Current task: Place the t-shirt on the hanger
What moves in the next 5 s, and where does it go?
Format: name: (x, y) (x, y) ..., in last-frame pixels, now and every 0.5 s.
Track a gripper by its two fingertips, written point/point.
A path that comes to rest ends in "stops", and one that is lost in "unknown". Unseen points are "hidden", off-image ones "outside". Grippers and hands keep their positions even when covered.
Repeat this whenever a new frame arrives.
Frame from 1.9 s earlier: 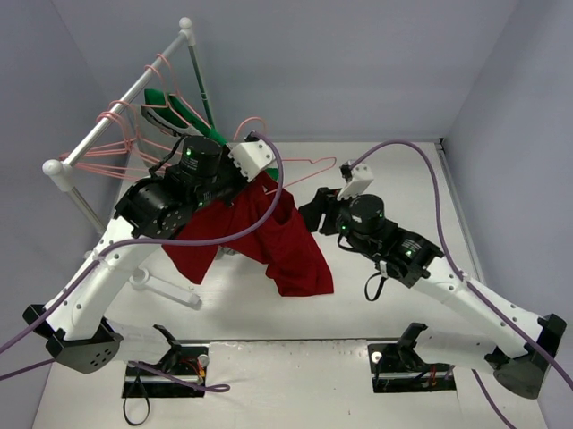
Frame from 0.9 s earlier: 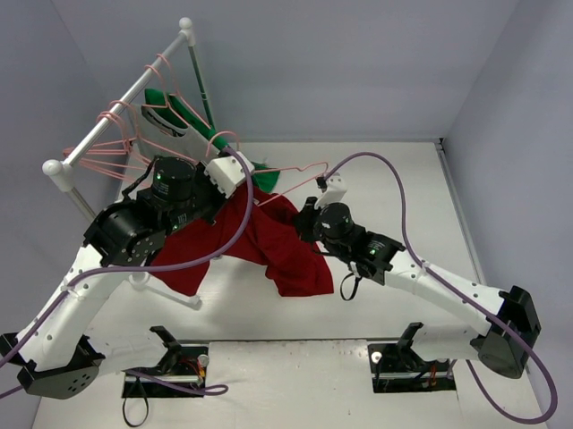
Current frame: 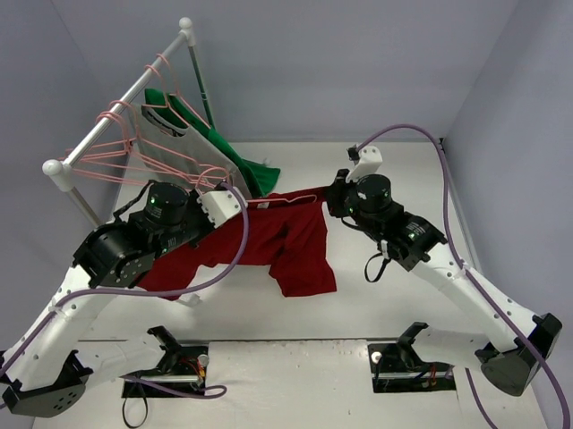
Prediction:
red t-shirt: (242, 240) (258, 227) (272, 211) (271, 219) (273, 234) (275, 242) (273, 244) (273, 244) (272, 245) (275, 246) (306, 228)
pink wire hanger: (227, 207) (244, 181) (263, 159) (269, 172) (273, 200) (276, 211) (277, 217) (280, 221) (283, 223) (284, 218) (296, 187)
left gripper: (212, 221)/(217, 215) (239, 194)/(244, 189) (254, 174)/(259, 169) (257, 189)/(261, 183) (253, 214)/(257, 209) (253, 226)/(257, 221) (253, 229)/(255, 224) (253, 230)/(256, 224) (254, 230)/(256, 224) (248, 223)/(248, 216) (232, 216)/(212, 191)
right gripper: (323, 195)/(327, 190) (325, 183)/(329, 179) (321, 161)/(325, 156) (312, 179)/(317, 172) (310, 206)/(315, 199) (305, 206)/(313, 197) (317, 206)/(327, 197) (314, 215)/(321, 206) (308, 224)/(313, 216) (313, 222)/(317, 216) (341, 201)/(345, 196)

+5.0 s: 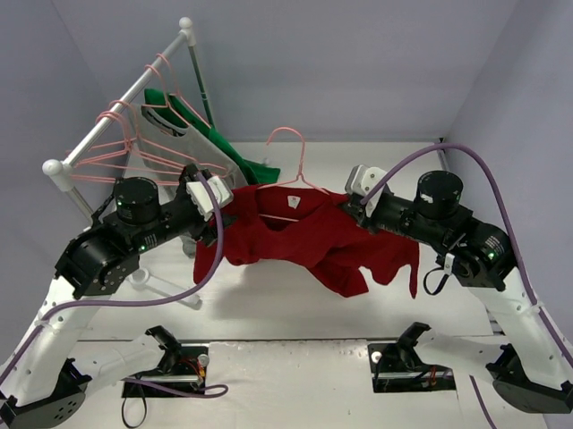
red t-shirt: (304, 232) (324, 173) (300, 185) (257, 200) (231, 209) (234, 229) (210, 246) (190, 250) (172, 238) (170, 246) (172, 247)
pink wire hanger: (294, 193) (332, 105) (309, 118) (272, 113) (238, 115) (210, 146) (167, 175) (140, 184) (119, 169) (117, 181) (118, 185)
left gripper: (236, 220)/(218, 195) (175, 158)/(125, 133) (135, 145)/(74, 132) (115, 150)/(53, 142) (100, 165)/(40, 159) (96, 178)/(36, 178) (95, 187)/(38, 190) (104, 221)/(55, 226) (109, 228)/(62, 234) (110, 231)/(67, 236) (113, 236)/(71, 240)
right gripper: (338, 206)/(343, 200) (373, 135)/(382, 129) (346, 147)/(361, 137) (311, 141)/(328, 129) (277, 139)/(291, 128) (248, 162)/(256, 155) (205, 191)/(211, 184) (167, 196)/(170, 190) (148, 184)/(152, 177) (142, 192)/(145, 186) (202, 196)/(215, 208)

